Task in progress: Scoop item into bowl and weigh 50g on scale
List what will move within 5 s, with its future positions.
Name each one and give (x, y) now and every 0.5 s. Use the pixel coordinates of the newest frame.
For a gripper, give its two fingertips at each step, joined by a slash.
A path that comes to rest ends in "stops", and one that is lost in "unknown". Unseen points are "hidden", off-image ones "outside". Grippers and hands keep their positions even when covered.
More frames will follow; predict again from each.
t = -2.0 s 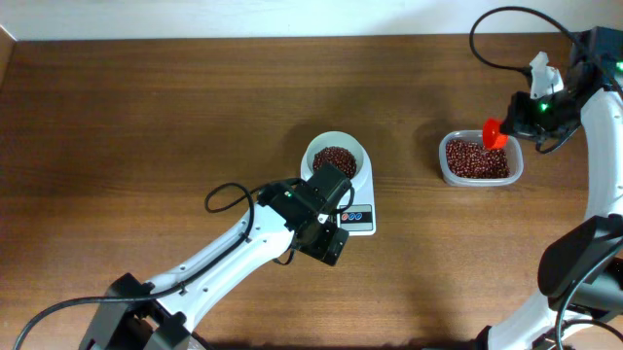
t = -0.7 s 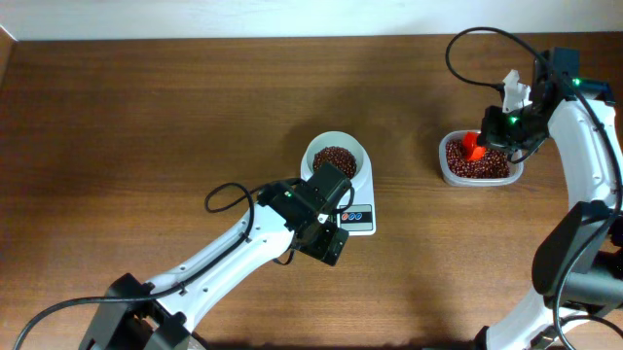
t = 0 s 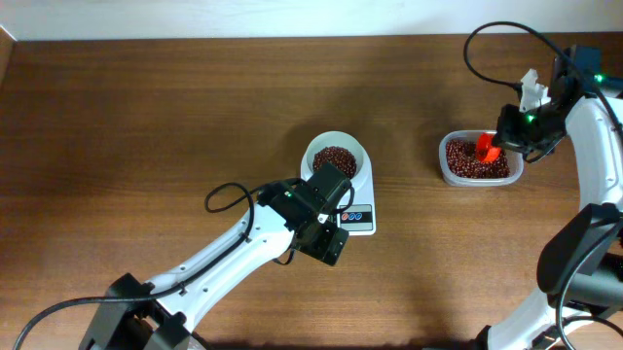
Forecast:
red measuring scoop: (494, 146) (495, 148) (500, 144) (494, 135) (455, 128) (390, 124) (407, 123) (463, 128) (473, 137) (482, 147) (494, 142)
robot's right gripper: (494, 143)/(495, 143) (493, 145)/(493, 145) (501, 140)/(501, 140) (515, 140)/(515, 140) (468, 125)/(468, 125) (388, 129)/(388, 129) (388, 120)/(388, 120) (502, 135)/(502, 135) (490, 143)/(490, 143) (484, 145)/(485, 145) (497, 139)/(497, 139)

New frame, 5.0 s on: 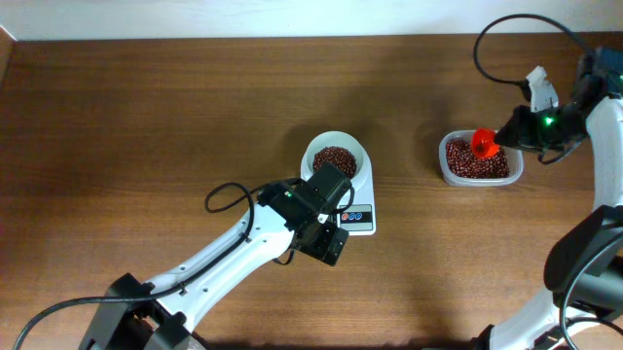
red measuring scoop: (494, 142) (494, 142) (498, 141) (495, 142) (448, 131) (367, 120) (347, 128) (355, 123) (407, 108) (444, 129) (481, 150)
robot's right gripper: (497, 139)/(497, 139) (499, 141)/(499, 141) (498, 141)/(499, 141) (500, 142)/(501, 142) (469, 112)/(470, 112) (362, 125)/(362, 125) (350, 128)/(351, 128) (347, 129)/(347, 129) (431, 105)/(431, 105) (487, 138)/(487, 138) (481, 149)/(481, 149)

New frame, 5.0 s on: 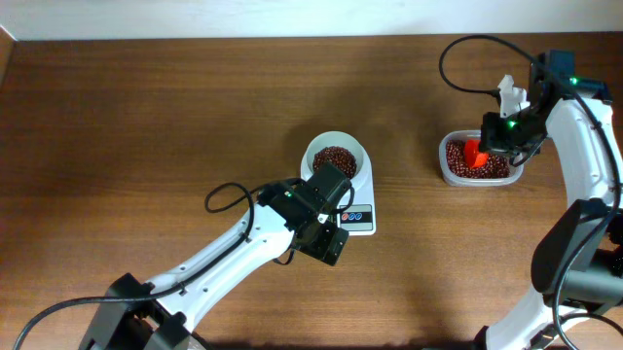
red measuring scoop: (481, 150) (481, 149) (482, 147) (480, 147) (483, 146) (494, 146) (498, 147) (487, 136) (428, 128) (369, 120) (349, 129)
robot's right gripper: (481, 149)/(481, 149) (483, 141)/(483, 141) (482, 143)/(482, 143) (481, 144)/(481, 144) (489, 145)/(489, 145) (493, 143)/(493, 143) (497, 146)/(497, 146) (502, 136)/(502, 137) (466, 124)/(467, 124) (373, 120)/(373, 120) (352, 133)/(352, 133)

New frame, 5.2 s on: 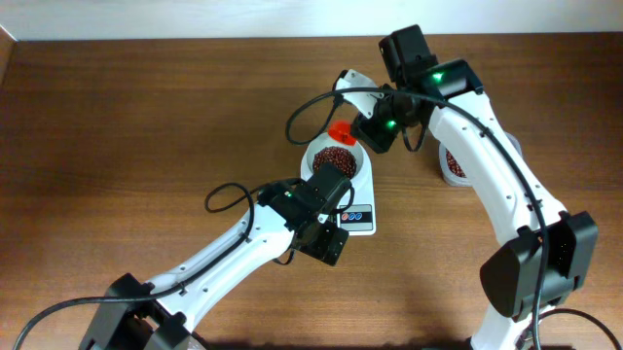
red measuring scoop: (349, 132) (349, 131) (413, 135) (478, 139) (505, 149) (505, 165) (505, 172) stops
robot's right gripper: (353, 135)/(353, 135) (353, 131)/(354, 131) (419, 108)/(419, 108) (507, 132)/(507, 132) (496, 140)/(506, 143) (485, 132)/(519, 141) (483, 119)/(525, 129) stops

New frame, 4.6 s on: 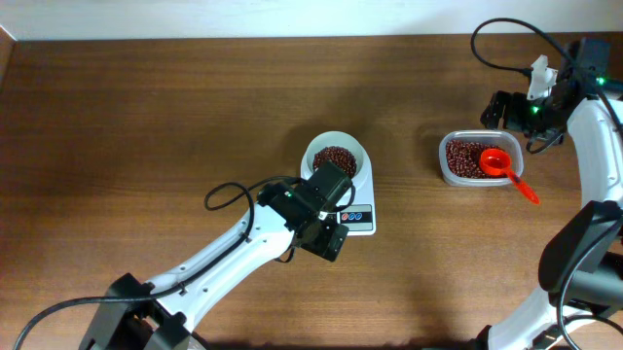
robot's left gripper: (288, 225)/(332, 244) (289, 224)/(332, 243) (289, 224)/(332, 243) (289, 224)/(332, 244) (289, 224)/(332, 244) (289, 224)/(332, 244) (289, 224)/(332, 244) (289, 224)/(332, 244) (289, 224)/(332, 244) (286, 195)/(330, 217) (250, 201)/(297, 223)
robot's right gripper: (483, 119)/(525, 129) (483, 119)/(525, 129) (464, 204)/(512, 210) (443, 194)/(490, 186) (449, 220)/(496, 219) (446, 214)/(497, 208) stops

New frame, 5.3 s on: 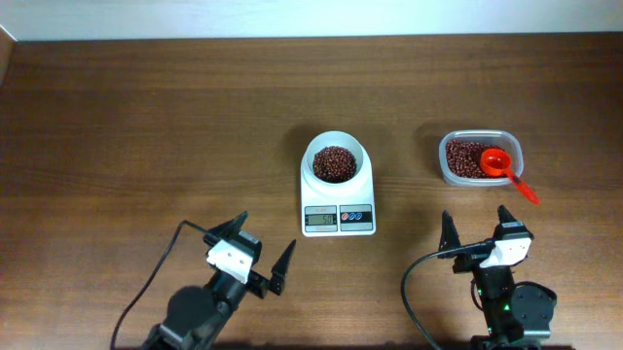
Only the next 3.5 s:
robot's left gripper: (248, 213)/(294, 239) (200, 211)/(252, 220) (164, 214)/(218, 214) stops

